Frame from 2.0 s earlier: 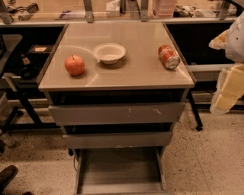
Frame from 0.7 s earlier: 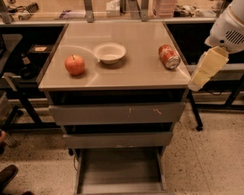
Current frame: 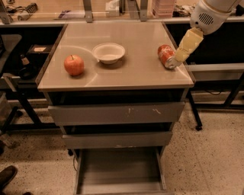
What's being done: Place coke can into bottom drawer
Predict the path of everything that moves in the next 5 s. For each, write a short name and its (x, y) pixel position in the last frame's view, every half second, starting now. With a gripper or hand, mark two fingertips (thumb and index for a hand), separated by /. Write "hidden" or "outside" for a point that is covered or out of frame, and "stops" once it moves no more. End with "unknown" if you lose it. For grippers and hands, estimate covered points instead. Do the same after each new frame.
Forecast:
robot gripper with yellow fingers: (171, 66)/(192, 34) (169, 62)/(190, 34) (164, 57)/(190, 34) (162, 55)/(192, 34) (160, 56)/(193, 36) (158, 57)/(191, 38) (157, 58)/(190, 41) (155, 61)/(188, 46) (152, 64)/(185, 50) (158, 65)/(179, 55) (161, 65)/(175, 56)
human hand: outside (8, 127)/(1, 133) (11, 128)/(2, 132) (18, 127)/(8, 131) (23, 126)/(12, 131) outside outside outside outside outside outside

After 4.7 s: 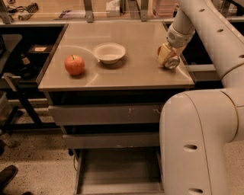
red coke can: (169, 57) (167, 57) (169, 57) (173, 58) (177, 59) (179, 65) (182, 70) (185, 70) (191, 80) (196, 91) (197, 97)
robot gripper with yellow fingers: (161, 66)/(177, 56) (162, 65)/(174, 56) (165, 66)/(176, 57) (168, 67)/(180, 58) (172, 67)/(183, 59) (174, 73)/(186, 64) (177, 78)/(189, 70) (179, 78)/(192, 69) (185, 89)/(198, 79) (190, 101)/(203, 90) (190, 107)/(205, 96)
human hand: outside outside outside outside outside outside outside outside outside (4, 163)/(0, 160) (6, 155)/(1, 153)

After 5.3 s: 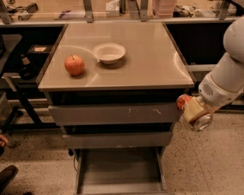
red coke can: (194, 112) (187, 129) (186, 133) (172, 146) (165, 155) (163, 158) (157, 168) (152, 174) (147, 177) (141, 181) (132, 183)
robot gripper with yellow fingers: (187, 121)/(202, 111) (181, 137)/(195, 127) (180, 141)/(194, 131) (166, 154)/(180, 146) (159, 162)/(172, 155) (156, 165)/(170, 159) (150, 174)/(164, 171) (145, 179)/(159, 176) (140, 181)/(154, 180) (134, 184)/(148, 184) (125, 186)/(138, 186)
human hand: (8, 142)/(3, 145) (7, 146)/(1, 147) stops

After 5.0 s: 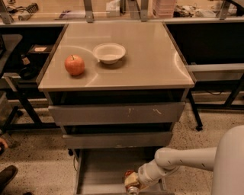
red coke can: (132, 183) (130, 184) (126, 183) (122, 182) (121, 182) (119, 180) (117, 177) stops
robot gripper with yellow fingers: (125, 186)/(138, 186) (123, 187)/(136, 187) (120, 185)/(132, 186) (116, 183)/(128, 185) (115, 184)/(127, 185) (113, 181)/(125, 182) (111, 178)/(123, 180) stops

